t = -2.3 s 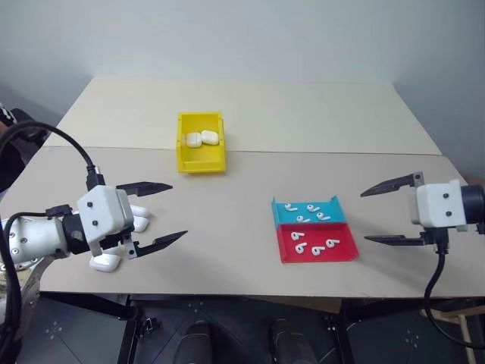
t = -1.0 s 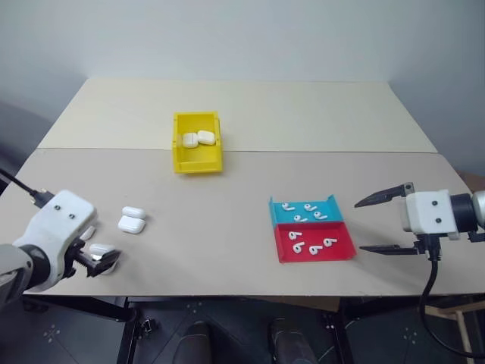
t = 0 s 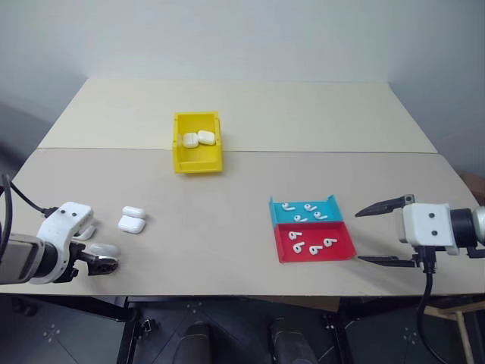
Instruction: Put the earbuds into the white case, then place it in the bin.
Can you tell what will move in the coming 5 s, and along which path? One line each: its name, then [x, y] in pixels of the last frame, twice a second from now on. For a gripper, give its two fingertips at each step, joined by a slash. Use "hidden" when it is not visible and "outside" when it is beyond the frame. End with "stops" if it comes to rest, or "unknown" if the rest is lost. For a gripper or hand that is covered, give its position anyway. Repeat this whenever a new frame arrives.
white earbud case: [104, 258] [104, 258] [105, 257] [145, 230] [210, 184] [221, 219] [225, 231] [226, 232] [226, 232] [226, 229] [231, 218]
white earbud: [317, 250] [317, 250] [317, 250] [317, 250] [317, 250] [317, 250] [317, 250] [317, 250] [317, 250] [316, 248] [316, 218]
left gripper: [86, 238]/[117, 263] [89, 247]/[122, 268] [92, 250]/[122, 266] [134, 222]/[162, 240] [200, 174]/[230, 198] [216, 206]/[237, 234] [221, 216]/[240, 247] [222, 218]/[241, 249] [222, 217]/[241, 249] [223, 215]/[242, 246] [228, 202]/[247, 236]
right gripper: [355, 215]/[357, 257] [354, 213]/[355, 254] [353, 211]/[354, 253] [350, 210]/[353, 252] [347, 209]/[354, 250] [327, 233]/[333, 255] [316, 239]/[321, 256] [313, 242]/[317, 256] [313, 245]/[316, 255] [314, 244]/[316, 252] [314, 212]/[314, 223]

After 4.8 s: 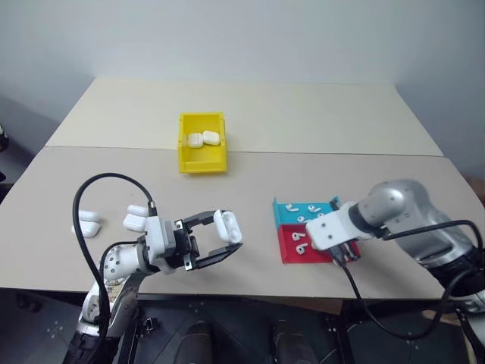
white earbud case: [227, 227] [240, 210] [255, 196] [258, 197] [259, 199] [259, 199] [249, 212] [237, 227] stops
white earbud: [316, 244] [307, 195] [293, 158] [271, 179] [264, 183] [264, 190] [253, 202] [240, 218] stops
left gripper: [224, 212]/[242, 244] [237, 193]/[256, 230] [252, 178]/[271, 221] [255, 179]/[274, 222] [256, 180]/[274, 224] [256, 181]/[274, 224] [247, 194]/[264, 235] [235, 210]/[251, 247] stops
right gripper: [314, 241]/[315, 249] [304, 188]/[303, 202] [287, 149]/[285, 168] [267, 169]/[264, 187] [261, 174]/[259, 191] [263, 165]/[261, 199] [280, 177]/[278, 201] [301, 191]/[298, 205] [307, 199]/[310, 209] stops

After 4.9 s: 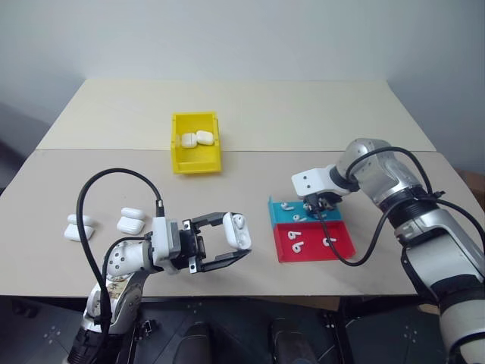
white earbud case: [237, 231] [237, 229] [239, 228] [245, 217] [267, 201] [279, 191] [279, 190] [278, 190] [280, 188] [284, 187] [288, 186]
white earbud: [239, 221] [239, 220] [241, 219] [248, 208] [270, 192] [283, 182] [282, 181] [282, 181] [283, 180] [286, 177] [290, 175]
white earbud: [312, 208] [309, 207] [307, 200] [299, 173] [295, 172] [289, 179] [287, 186] [285, 192] [284, 196] hidden hidden
left gripper: [234, 215]/[252, 249] [234, 213]/[251, 248] [235, 212]/[253, 247] [241, 200]/[260, 237] [262, 185]/[281, 222] [275, 175]/[294, 213] [274, 175]/[293, 213] [274, 175]/[292, 212] [275, 174]/[294, 210] [279, 172]/[299, 207] [283, 171]/[304, 204]
right gripper: [306, 202]/[309, 213] [307, 203]/[309, 211] [305, 197]/[306, 204] [298, 167]/[297, 177] [295, 167]/[290, 177] [291, 174]/[284, 186] [288, 179]/[282, 192] [286, 184]/[279, 198] [280, 186]/[273, 204] [270, 188]/[265, 199] [260, 190]/[258, 195]

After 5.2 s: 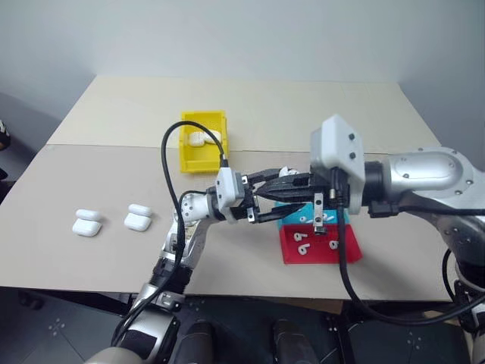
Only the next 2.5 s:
white earbud case: [289, 186] [291, 188] [266, 132] hidden hidden hidden
left gripper: [285, 170]/[306, 203] [288, 172]/[305, 205] [257, 122]/[278, 144] [235, 111]/[261, 125] [218, 113]/[247, 121] [207, 114]/[236, 126]
right gripper: [256, 190]/[255, 193] [272, 185]/[271, 188] [298, 151]/[297, 154] [305, 152]/[304, 155] [306, 164]/[305, 166] [313, 180]/[312, 183]

